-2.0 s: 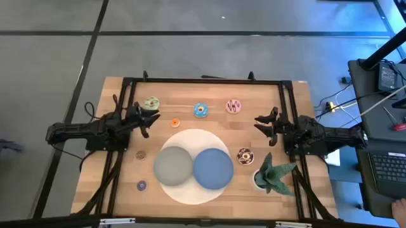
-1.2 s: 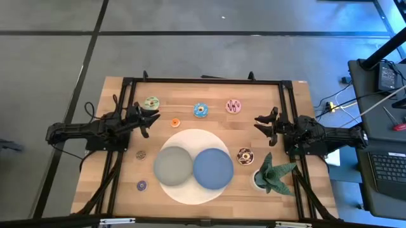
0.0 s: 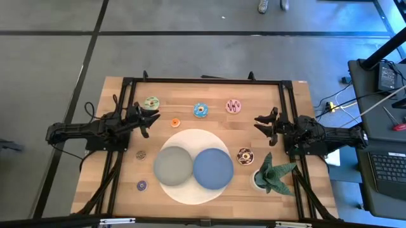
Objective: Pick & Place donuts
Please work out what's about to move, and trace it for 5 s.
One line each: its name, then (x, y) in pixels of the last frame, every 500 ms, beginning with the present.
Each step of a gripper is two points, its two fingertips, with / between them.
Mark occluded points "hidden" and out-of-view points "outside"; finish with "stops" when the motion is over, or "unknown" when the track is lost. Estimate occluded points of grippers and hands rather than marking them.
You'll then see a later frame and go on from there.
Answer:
large chocolate drizzled donut: (246, 156) (246, 156) (246, 156) (246, 156) (246, 156) (246, 156) (246, 156) (231, 148) (213, 150) (213, 155) (213, 156)
robot's right gripper: (254, 124)/(254, 119) (255, 119)/(256, 113) (237, 105)/(241, 101) (242, 137)/(245, 133) (247, 149)/(249, 144) (246, 155)/(248, 150) (247, 154)/(248, 152) (229, 147)/(230, 145) (213, 152)/(213, 150) stops

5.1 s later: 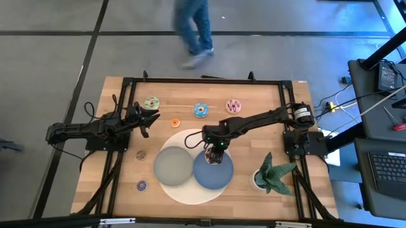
robot's left gripper: (159, 111)/(160, 115) (159, 111)/(160, 115) (159, 111)/(160, 114) (159, 111)/(160, 114) (158, 109)/(160, 115) (153, 113)/(157, 118) (139, 142)/(144, 147) (137, 149)/(140, 155) (139, 150)/(142, 156) (140, 152)/(141, 154) (161, 151)/(162, 152)
robot's right gripper: (215, 154)/(215, 152) (215, 155)/(218, 150) (217, 149)/(220, 143) (225, 127)/(228, 121) (233, 115)/(237, 110) (233, 116)/(237, 111) (232, 120)/(235, 115) stops

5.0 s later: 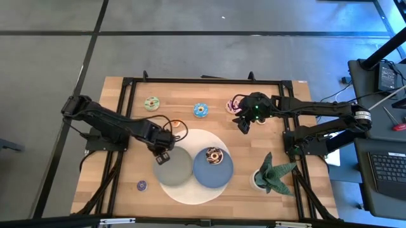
robot's left gripper: (161, 151)/(162, 152) (169, 152)/(170, 154) (172, 150)/(172, 151) (171, 148)/(173, 152) (170, 147)/(172, 152) (170, 147)/(172, 152) (171, 147)/(173, 153) (172, 148)/(174, 153) (171, 148)/(174, 153) (168, 147)/(170, 152) (171, 145)/(173, 150)
robot's right gripper: (233, 120)/(235, 115) (233, 120)/(235, 115) (233, 120)/(235, 115) (233, 120)/(235, 115) (233, 121)/(235, 115) (233, 121)/(235, 115) (233, 120)/(235, 115) (233, 120)/(235, 115) (232, 120)/(235, 115) (232, 120)/(235, 115) (220, 128)/(221, 121)

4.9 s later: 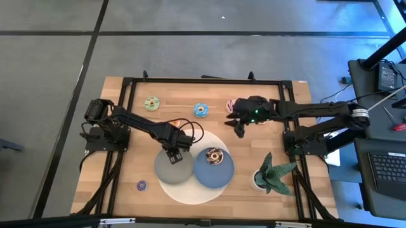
robot's left gripper: (170, 145)/(173, 151) (179, 145)/(181, 150) (173, 148)/(176, 152) (172, 148)/(175, 152) (172, 149)/(175, 154) (172, 146)/(175, 150) (156, 152)/(160, 156) (140, 175)/(145, 178) (138, 185)/(143, 188) stops
robot's right gripper: (223, 124)/(225, 118) (209, 136)/(210, 130) (201, 146)/(201, 139) (184, 155)/(183, 148) (178, 159)/(177, 152) (180, 157)/(179, 150) (211, 134)/(211, 127) (218, 127)/(220, 120) (208, 127)/(209, 121) stops

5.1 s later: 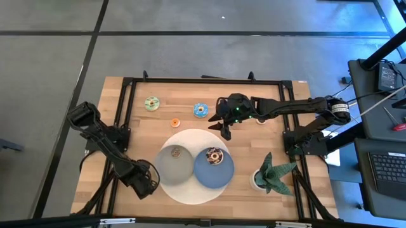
robot's left gripper: (138, 184)/(143, 187) (139, 185)/(144, 187) (140, 186)/(142, 186) (157, 168)/(158, 168) (166, 157)/(167, 158) (165, 161)/(166, 161) (166, 160)/(167, 161) (165, 162)/(167, 162) (163, 161)/(167, 163) (168, 156)/(172, 158) (174, 132)/(178, 133)
robot's right gripper: (208, 128)/(208, 121) (208, 128)/(208, 121) (208, 128)/(208, 121) (208, 128)/(209, 121) (210, 128)/(210, 122) (210, 129)/(211, 122) (210, 129)/(211, 122) (210, 129)/(211, 122) (210, 129)/(211, 122) (219, 123)/(221, 118) (232, 103)/(237, 100)

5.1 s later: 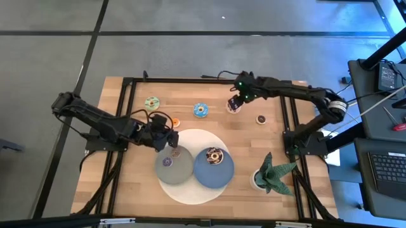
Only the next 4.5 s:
robot's right gripper: (234, 102)/(239, 99) (250, 114)/(255, 110) (259, 120)/(264, 117) (258, 120)/(262, 117) (259, 119)/(261, 118) (259, 117)/(261, 115) (259, 111)/(261, 110) (261, 115)/(267, 110) (262, 116)/(267, 113) (263, 116)/(265, 115)

